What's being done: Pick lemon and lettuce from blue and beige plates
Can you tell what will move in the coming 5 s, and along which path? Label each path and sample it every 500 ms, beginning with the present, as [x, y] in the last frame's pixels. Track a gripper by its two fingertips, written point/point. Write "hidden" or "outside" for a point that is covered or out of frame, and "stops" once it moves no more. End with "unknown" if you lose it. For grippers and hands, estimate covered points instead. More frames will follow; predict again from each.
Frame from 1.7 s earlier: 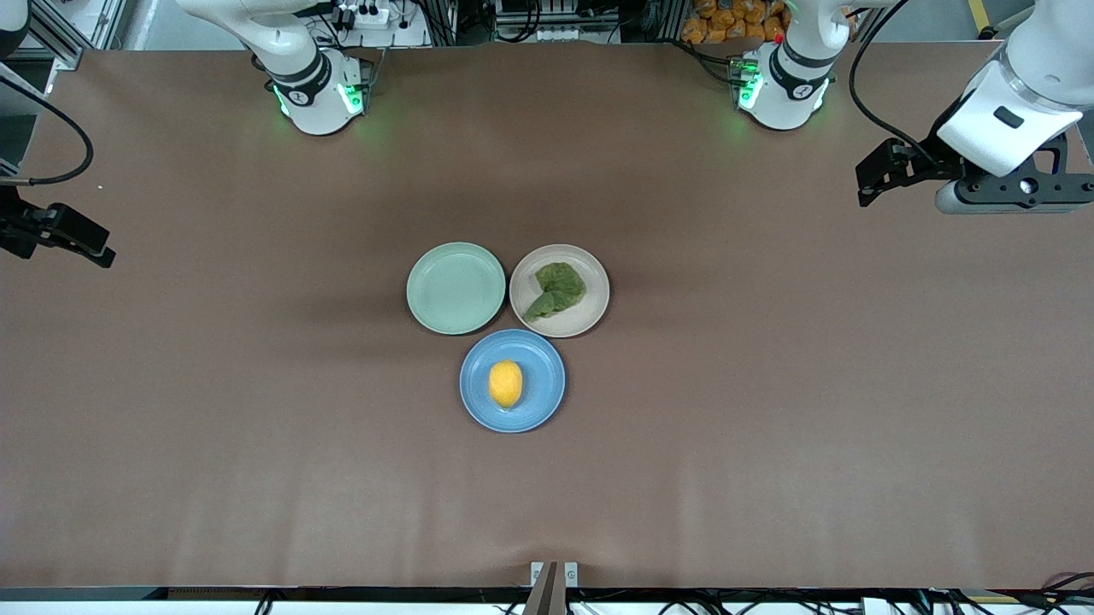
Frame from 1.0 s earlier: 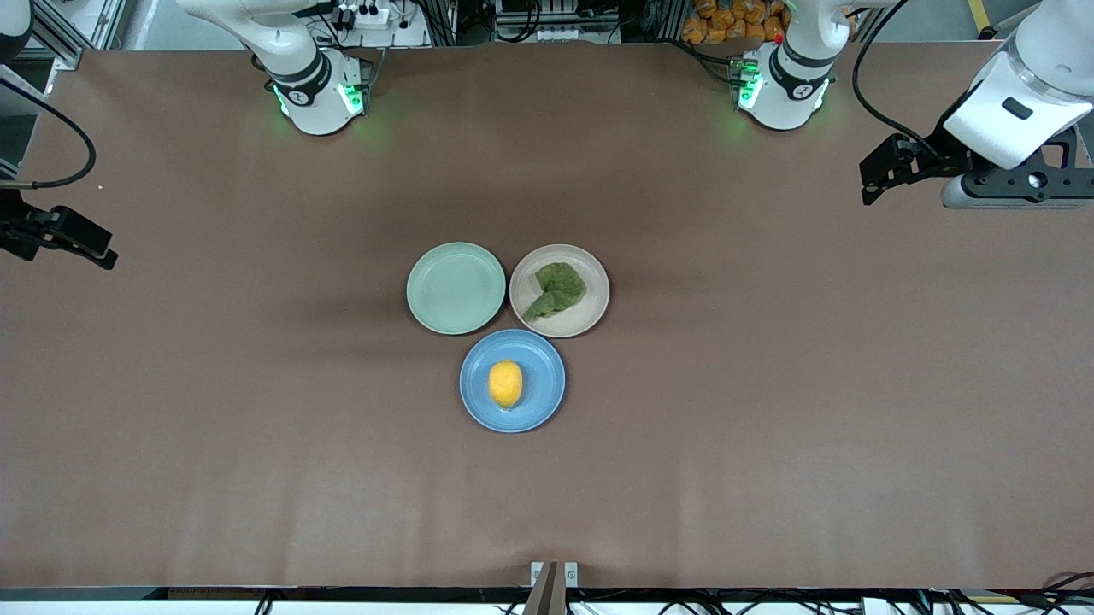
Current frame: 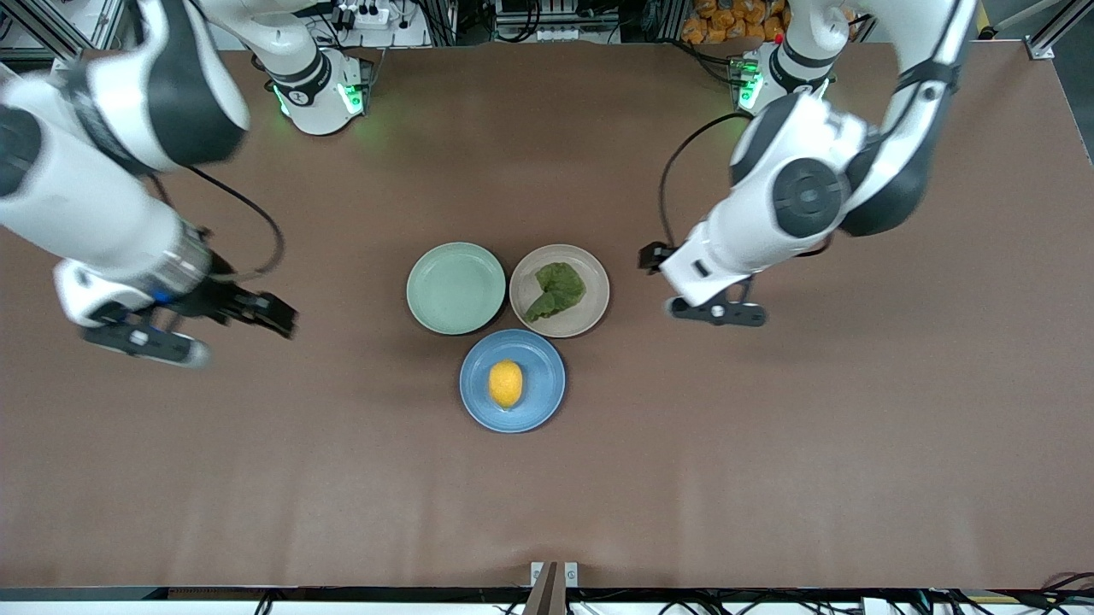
yellow lemon: [504, 383] [504, 383] [504, 384] [504, 385] [504, 387] [483, 391] [452, 397] [420, 402] [329, 392] [256, 370] [232, 346]
robot's left gripper: [652, 271]/[707, 277] [581, 295]/[632, 298] [544, 300]/[591, 302] [529, 296]/[574, 296] [526, 298]/[569, 298] [526, 297]/[567, 296] [539, 297]/[550, 297] [542, 298]/[544, 298] [579, 317]/[581, 317] [661, 350]/[663, 349] [731, 376]/[733, 376]
robot's right gripper: [228, 318]/[287, 330] [354, 372]/[404, 383] [444, 382]/[488, 391] [478, 378]/[521, 387] [484, 380]/[526, 388] [495, 379]/[523, 385] [481, 371]/[509, 381] [421, 387]/[451, 398] [307, 383]/[340, 391] [232, 360]/[266, 362] [217, 337]/[249, 337]

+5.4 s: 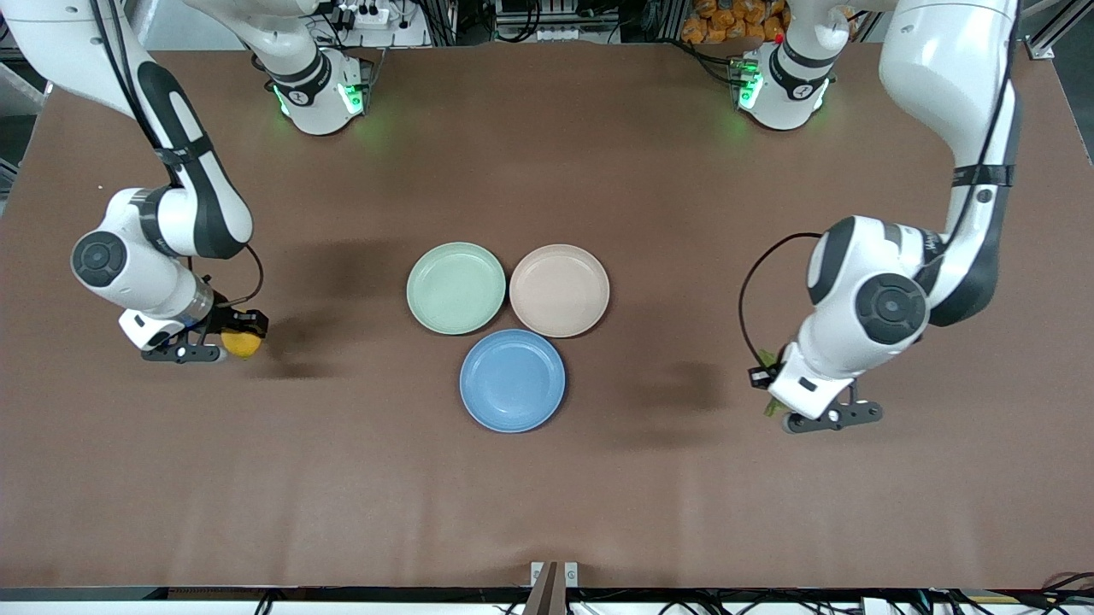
green lettuce leaf: [781, 381] [807, 389] [788, 407] stops
robot's left gripper: [774, 387]/[776, 387] [805, 392]/[807, 392] [795, 386]/[826, 383] [787, 351]/[839, 346] [787, 314]/[837, 308] [793, 293]/[845, 288] [809, 305]/[865, 301] [821, 293]/[882, 289] [845, 266]/[913, 262] [853, 244]/[924, 240] [853, 226]/[925, 222]
robot's right gripper: [231, 333]/[261, 333] [243, 328]/[272, 328] [235, 331]/[275, 331] [208, 336]/[254, 336] [157, 337]/[208, 340] [105, 318]/[166, 319] [78, 299]/[145, 300] [55, 275]/[127, 277] [41, 256]/[116, 258] [39, 261]/[115, 263] [34, 266]/[109, 271]

